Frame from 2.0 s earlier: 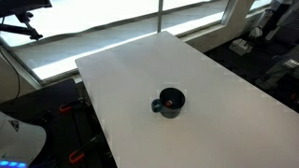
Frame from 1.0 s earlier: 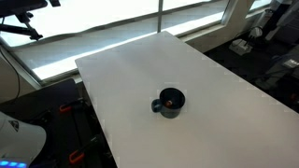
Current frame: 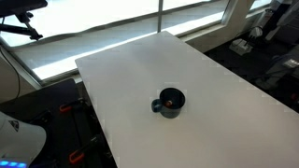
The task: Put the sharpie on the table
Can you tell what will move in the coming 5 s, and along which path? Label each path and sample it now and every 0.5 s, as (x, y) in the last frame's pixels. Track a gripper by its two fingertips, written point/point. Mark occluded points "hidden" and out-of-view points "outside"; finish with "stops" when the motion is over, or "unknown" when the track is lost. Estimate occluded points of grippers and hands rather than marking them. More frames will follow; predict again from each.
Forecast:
gripper: outside (137, 7)/(108, 6) (136, 4)/(107, 4) (155, 26)/(123, 20) (177, 41)/(145, 32) (177, 47)/(146, 38) (175, 70)/(149, 59) (176, 76)/(151, 66) (181, 87)/(156, 77) (182, 89)/(157, 79) (186, 91)/(162, 83)

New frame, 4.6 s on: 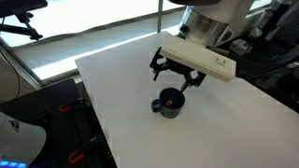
red sharpie marker: (168, 105) (168, 105) (168, 105) (168, 105) (168, 105) (168, 105) (168, 105) (167, 103) (165, 100) (164, 99) (166, 94)
dark teal mug: (170, 103) (170, 103) (170, 103) (170, 103) (170, 103) (170, 103) (170, 103) (170, 103) (165, 101) stops
gripper: (182, 90)/(157, 80) (186, 91)/(163, 83) (181, 92)/(160, 85) (179, 97)/(159, 89) (177, 102)/(157, 93) (177, 104)/(157, 95) (177, 106)/(157, 97) (172, 105)/(160, 100) (168, 104)/(165, 103) (168, 104)/(166, 103) (172, 97)/(169, 96)

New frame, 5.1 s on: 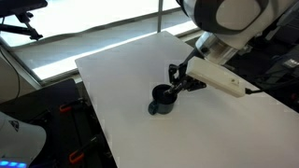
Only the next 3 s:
red sharpie marker: (167, 92) (174, 92) (182, 92) (187, 95) (178, 107) (169, 113) (166, 114)
gripper: (175, 93)/(172, 92) (186, 79)/(183, 78) (193, 77)/(189, 76) (196, 93)/(192, 92) (184, 107)/(181, 105) (175, 115)/(172, 114) (175, 115)/(167, 111)

